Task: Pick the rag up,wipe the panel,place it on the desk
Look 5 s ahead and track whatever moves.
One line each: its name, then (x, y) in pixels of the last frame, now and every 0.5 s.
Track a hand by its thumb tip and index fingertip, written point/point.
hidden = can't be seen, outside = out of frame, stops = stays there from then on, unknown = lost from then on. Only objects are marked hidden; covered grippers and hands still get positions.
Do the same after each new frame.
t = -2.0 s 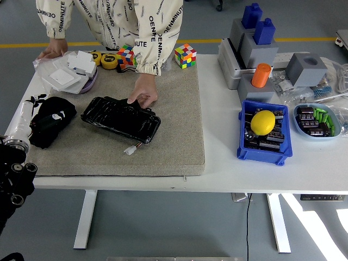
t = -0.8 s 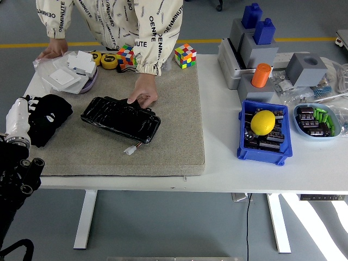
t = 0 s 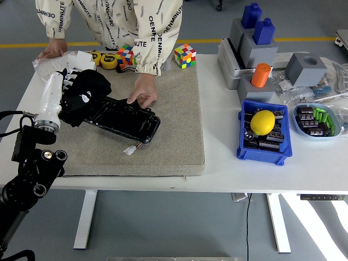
black rag: (84, 97) (85, 104) (85, 107) (95, 109) (116, 118) (138, 126) (132, 123) (107, 114) (84, 109) (81, 110) (102, 116)
white and black robot hand: (93, 94)/(82, 74) (94, 101)/(85, 82) (93, 103)/(84, 85) (104, 107)/(96, 88) (126, 117)/(121, 96) (150, 125)/(145, 103) (142, 121)/(137, 101) (116, 112)/(108, 93) (91, 106)/(81, 89) (89, 106)/(79, 89) (112, 114)/(104, 94)

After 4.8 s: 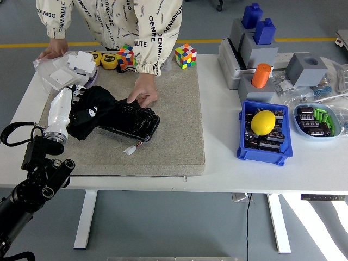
black rag: (91, 112) (120, 123) (141, 131) (129, 125) (103, 115) (82, 110) (83, 110) (115, 119) (141, 129) (138, 128) (117, 118)
white and black robot hand: (99, 109)/(90, 90) (130, 121)/(124, 101) (153, 130)/(148, 108) (139, 123)/(132, 102) (112, 112)/(102, 93) (90, 105)/(78, 89) (91, 106)/(79, 89) (126, 116)/(118, 97) (153, 128)/(147, 107) (149, 126)/(143, 105) (126, 115)/(118, 96)

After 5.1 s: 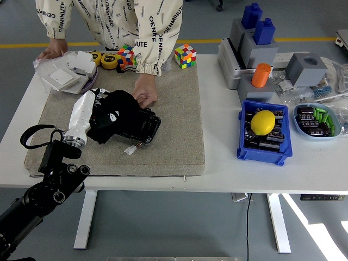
black rag: (112, 116) (82, 111) (59, 112) (57, 122) stops
white and black robot hand: (121, 113)/(113, 94) (90, 107)/(79, 90) (66, 106)/(53, 92) (66, 116)/(52, 101) (67, 114)/(46, 96) (54, 93)/(29, 80) (41, 82)/(16, 74) (35, 83)/(12, 77) (30, 78)/(8, 73) (25, 76)/(4, 71) (21, 76)/(1, 72)
human hand on the left: (65, 55)/(42, 60) (65, 55)/(42, 60) (65, 55)/(42, 60) (65, 55)/(42, 60) (65, 55)/(42, 60) (65, 55)/(42, 59) (68, 52)/(51, 59) (72, 51)/(56, 59) (74, 51)/(57, 59) stops

